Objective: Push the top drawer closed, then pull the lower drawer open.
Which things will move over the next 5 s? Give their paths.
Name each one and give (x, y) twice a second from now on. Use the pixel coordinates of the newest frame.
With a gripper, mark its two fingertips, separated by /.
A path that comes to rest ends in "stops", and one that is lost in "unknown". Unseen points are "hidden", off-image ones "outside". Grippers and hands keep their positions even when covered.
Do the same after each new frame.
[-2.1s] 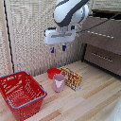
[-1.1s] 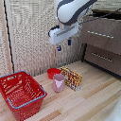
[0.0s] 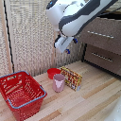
brown fabric drawer: (104, 34) (104, 34) (104, 34) (104, 34) (104, 34) (104, 34) (104, 34) (104, 33) (105, 33) (109, 31) (112, 30)
gripper: (75, 43)/(69, 51) (77, 37)/(72, 47) (79, 36)/(76, 47) (83, 34)/(81, 46) (90, 30)/(87, 42) (96, 29)/(92, 40) (102, 30)/(96, 41) (104, 30)/(99, 41) (105, 33)/(103, 38) (110, 32)/(109, 33) (114, 30)/(113, 32)

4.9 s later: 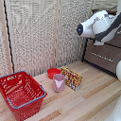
brown fabric drawer: (105, 57) (105, 57) (105, 57) (105, 57) (105, 57) (105, 57) (105, 57) (105, 57) (105, 57) (103, 59) (102, 60)
yellow and red snack box: (71, 79) (71, 79) (71, 79) (71, 79) (71, 79) (71, 79) (71, 79) (71, 79) (71, 79) (70, 79) (69, 79)
gripper: (114, 30)/(113, 32) (114, 30)/(113, 33) (110, 28)/(106, 38) (105, 32)/(102, 43) (103, 42)/(100, 52) (104, 49)/(102, 58) (105, 54)/(102, 63) (107, 54)/(104, 62) (106, 55)/(103, 63) (104, 57)/(104, 59) (98, 59)/(98, 60)

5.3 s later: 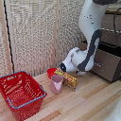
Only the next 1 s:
brown fabric drawer: (101, 60) (99, 61) (98, 62)
pink mug: (57, 84) (55, 84) (54, 84)
yellow and red snack box: (68, 80) (68, 83) (68, 85)
gripper: (94, 61)/(93, 62) (89, 62)/(89, 63) unknown

